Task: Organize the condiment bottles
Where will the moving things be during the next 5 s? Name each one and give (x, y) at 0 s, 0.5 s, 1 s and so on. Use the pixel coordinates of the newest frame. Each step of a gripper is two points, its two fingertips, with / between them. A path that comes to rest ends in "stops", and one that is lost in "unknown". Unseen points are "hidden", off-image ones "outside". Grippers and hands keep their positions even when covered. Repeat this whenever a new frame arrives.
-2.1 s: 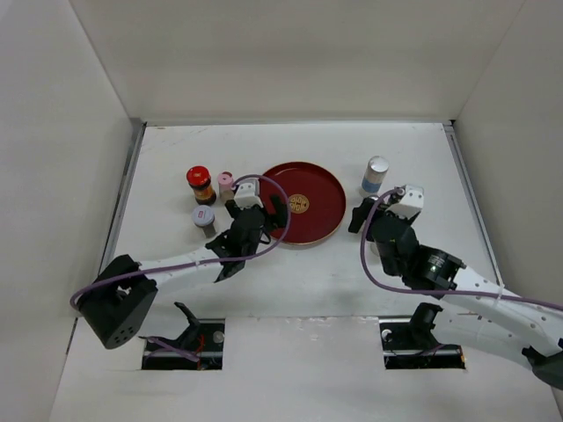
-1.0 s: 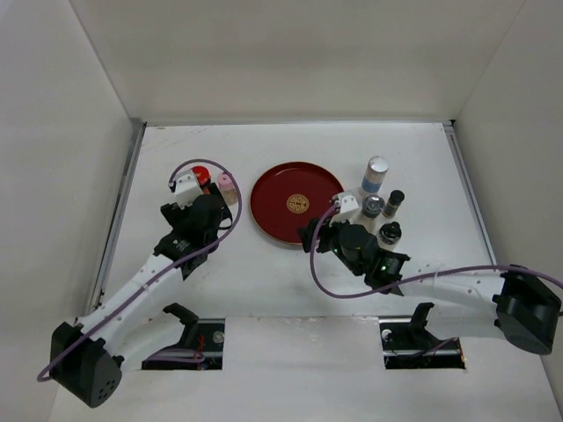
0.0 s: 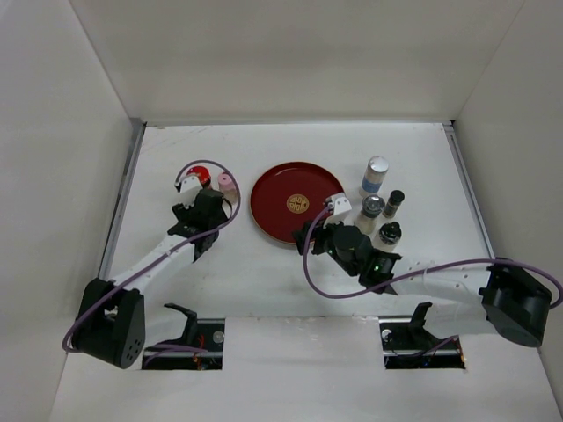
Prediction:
pink-capped spice bottle: (227, 187) (227, 187) (227, 187) (227, 187) hidden hidden hidden hidden hidden hidden (270, 187)
robot's left gripper: (195, 221)/(213, 213) (251, 176)/(271, 173) (274, 169)/(292, 168) (269, 158)/(296, 156) (225, 168)/(244, 163) (220, 176)/(236, 171) (215, 177)/(234, 171) (212, 180)/(233, 173) (216, 180)/(232, 175) (232, 170)/(246, 166) (258, 177)/(272, 175)
robot's right gripper: (292, 231)/(313, 224) (310, 221)/(316, 220) (316, 218)/(325, 217) (316, 219)/(325, 217) (314, 221)/(324, 219) stops

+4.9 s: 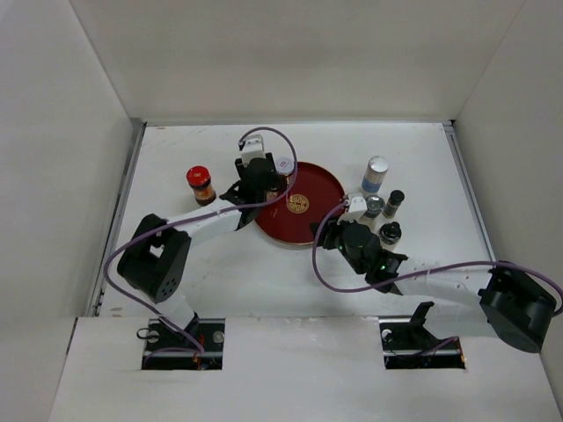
red-lidded sauce jar: (201, 186) (201, 186) hidden hidden hidden hidden hidden (274, 198) stops
salt grinder with gray top: (369, 214) (369, 214) (369, 214) (369, 214) (369, 214) (369, 214) (369, 214) hidden (369, 214) (369, 214) (360, 203)
robot's left gripper: (256, 173)/(270, 171) (256, 176)/(280, 172) (198, 166)/(224, 154) (186, 188)/(212, 176) (190, 186)/(209, 177) (243, 190)/(265, 187) (258, 190)/(280, 189) (259, 184)/(291, 183) (238, 196)/(266, 192) (236, 201)/(263, 195) (236, 201)/(262, 195)
robot's right gripper: (311, 223)/(324, 221) (311, 222)/(325, 220) (311, 222)/(325, 220) (310, 224)/(325, 221) (310, 224)/(325, 221) (311, 223)/(326, 220) (317, 217)/(334, 215) (334, 198)/(338, 199) (361, 191)/(390, 197) (360, 198)/(389, 203) (358, 194)/(380, 196)

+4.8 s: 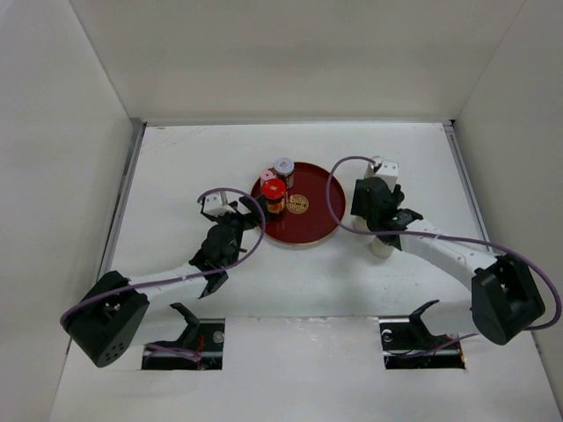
salt grinder with gray top: (369, 214) (346, 183) (310, 173) (310, 173) (310, 173) (310, 173) (310, 173) hidden hidden (310, 173) (310, 173)
silver-capped bottle with blue label: (374, 177) hidden (374, 177) (374, 177) (374, 177) (374, 177) (346, 171) (308, 185) (300, 190) stops
robot's left gripper: (236, 201)/(262, 195) (234, 200)/(260, 194) (224, 203)/(251, 195) (225, 203)/(251, 195) (225, 203)/(251, 194) (224, 203)/(251, 194) (222, 202)/(248, 193) (217, 203)/(242, 192) (218, 203)/(243, 192) stops
robot's right gripper: (360, 201)/(381, 204) (341, 164)/(363, 166) (303, 158)/(323, 157) (299, 159)/(324, 158) (373, 139)/(402, 148) (370, 164)/(393, 169) (354, 154)/(374, 157) (295, 177)/(315, 174) (290, 179)/(313, 174) (334, 174)/(339, 174) (379, 218)/(409, 227)

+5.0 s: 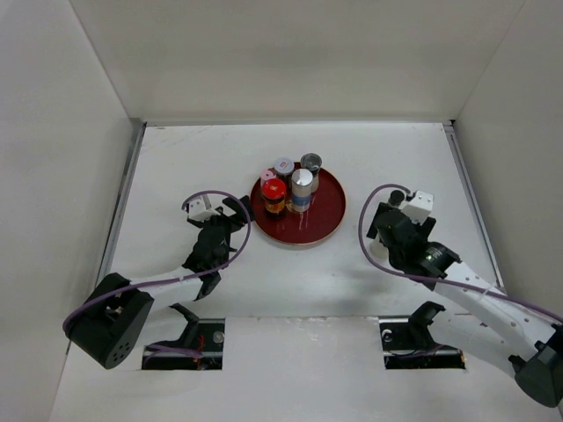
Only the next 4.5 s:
white bottle with black cap: (385, 240) hidden hidden (331, 189) (331, 188) (331, 188) (331, 188) (331, 188) hidden (331, 188)
slim dark pepper bottle: (393, 204) hidden hidden (393, 204) hidden hidden hidden hidden hidden (320, 212)
robot's left gripper: (220, 206)/(246, 196) (221, 206)/(246, 196) (220, 207)/(246, 196) (219, 206)/(245, 196) (219, 206)/(245, 195) (219, 207)/(244, 196) (220, 207)/(245, 196) (211, 207)/(236, 194) (205, 207)/(230, 192) (203, 211)/(228, 195)
robot's right gripper: (378, 222)/(408, 231) (378, 227)/(398, 234) (348, 194)/(370, 197) (323, 182)/(343, 183) (324, 174)/(351, 176) (384, 175)/(411, 187) (390, 191)/(402, 196) (343, 195)/(357, 197) (313, 204)/(326, 203) (309, 195)/(338, 194)

